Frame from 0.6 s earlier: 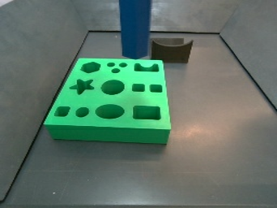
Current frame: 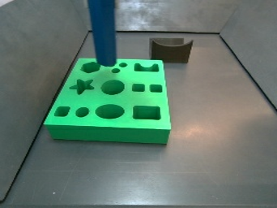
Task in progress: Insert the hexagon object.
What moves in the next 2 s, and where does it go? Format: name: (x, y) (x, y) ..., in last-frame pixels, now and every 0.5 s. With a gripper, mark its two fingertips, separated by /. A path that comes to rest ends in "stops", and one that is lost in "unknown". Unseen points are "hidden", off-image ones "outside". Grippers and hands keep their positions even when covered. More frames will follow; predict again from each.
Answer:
blue hexagonal peg: (103, 26) (83, 32) (82, 36) (85, 37) (87, 53)
robot gripper: (88, 7)/(116, 8) (66, 16)/(95, 17) (66, 22)/(93, 23) (69, 23)/(96, 24) (73, 40)/(97, 41)

